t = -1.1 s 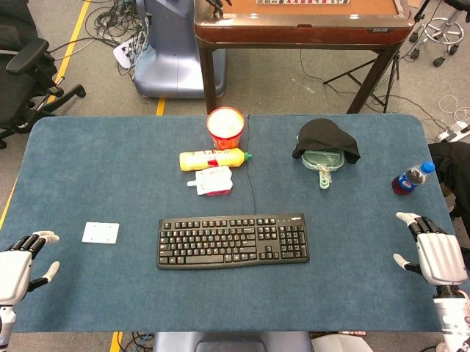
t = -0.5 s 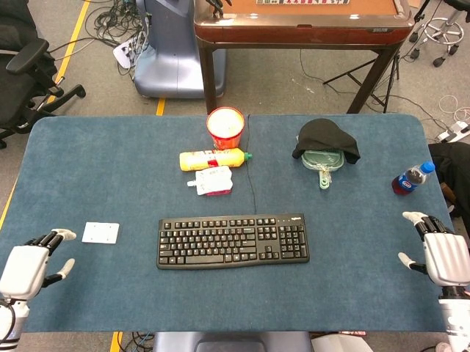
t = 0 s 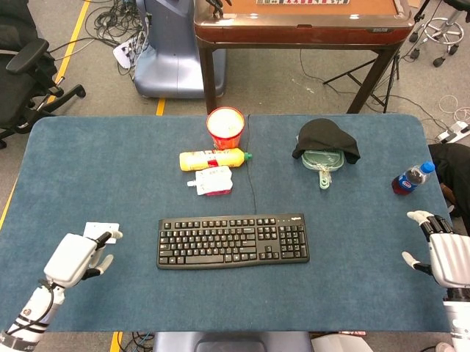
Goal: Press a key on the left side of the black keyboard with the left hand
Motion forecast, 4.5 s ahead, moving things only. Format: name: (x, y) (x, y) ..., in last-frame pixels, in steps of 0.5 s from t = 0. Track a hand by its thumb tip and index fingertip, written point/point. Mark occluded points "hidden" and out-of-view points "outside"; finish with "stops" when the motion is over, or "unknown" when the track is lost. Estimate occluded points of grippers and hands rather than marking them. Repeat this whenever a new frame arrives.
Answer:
left robot hand: (112, 256)/(121, 235) (141, 257)/(156, 244) (156, 260)/(170, 249) (164, 259)/(179, 249) (161, 259)/(175, 249) (154, 262)/(167, 252) (151, 264)/(164, 254) (151, 263)/(164, 252) (122, 252)/(137, 224) (68, 263)/(76, 229)

